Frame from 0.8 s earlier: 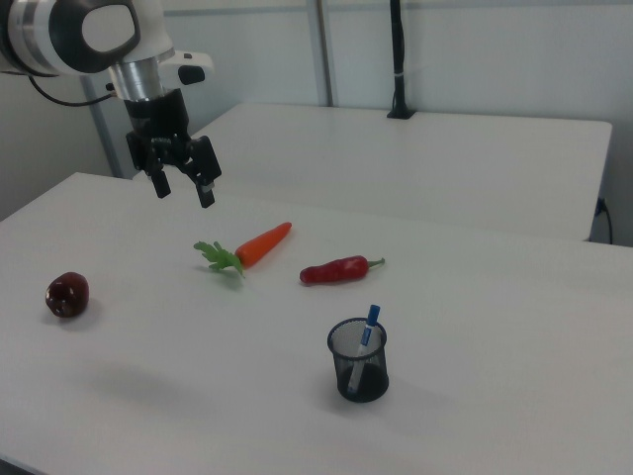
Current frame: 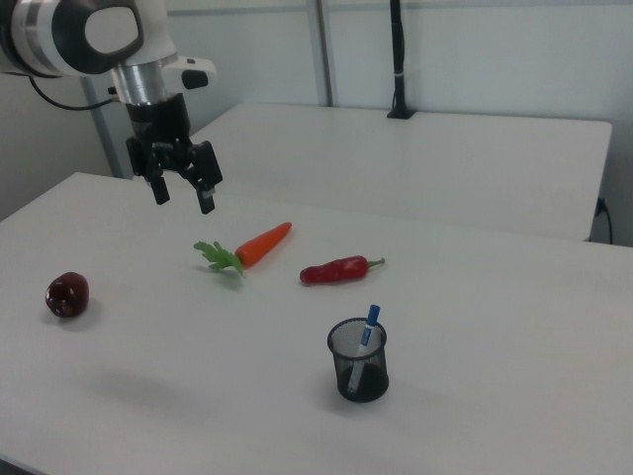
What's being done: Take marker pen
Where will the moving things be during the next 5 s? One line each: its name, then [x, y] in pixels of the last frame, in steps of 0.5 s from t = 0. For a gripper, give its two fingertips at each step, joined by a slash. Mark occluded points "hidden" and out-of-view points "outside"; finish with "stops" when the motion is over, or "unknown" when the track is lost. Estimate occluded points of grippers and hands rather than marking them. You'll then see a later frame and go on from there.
blue and white marker pen: [364, 349] [364, 349] [364, 349] [364, 349] [365, 345] [367, 341] [369, 336] [377, 299] [329, 287] [259, 287] [192, 288]
black robot gripper: [163, 202]/[208, 212] [221, 235]/[263, 246] [278, 268]/[319, 280] [335, 302]/[375, 313] [349, 303]/[379, 312] [359, 303]/[380, 308] [370, 302]/[381, 304] [378, 262]/[388, 264] [331, 251]/[340, 253] [263, 253]/[272, 255] [198, 254]/[206, 258]

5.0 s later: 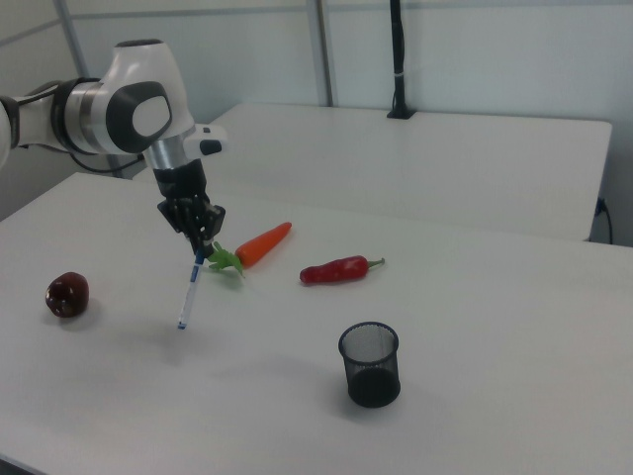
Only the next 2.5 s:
blue and white marker pen: [192, 287] [190, 304] [188, 321] [186, 338] stops
black robot gripper: [198, 254]/[206, 257] [190, 259]/[208, 264] [182, 264]/[211, 270] [175, 269]/[213, 277] [172, 235]/[212, 242] [164, 213]/[207, 220]

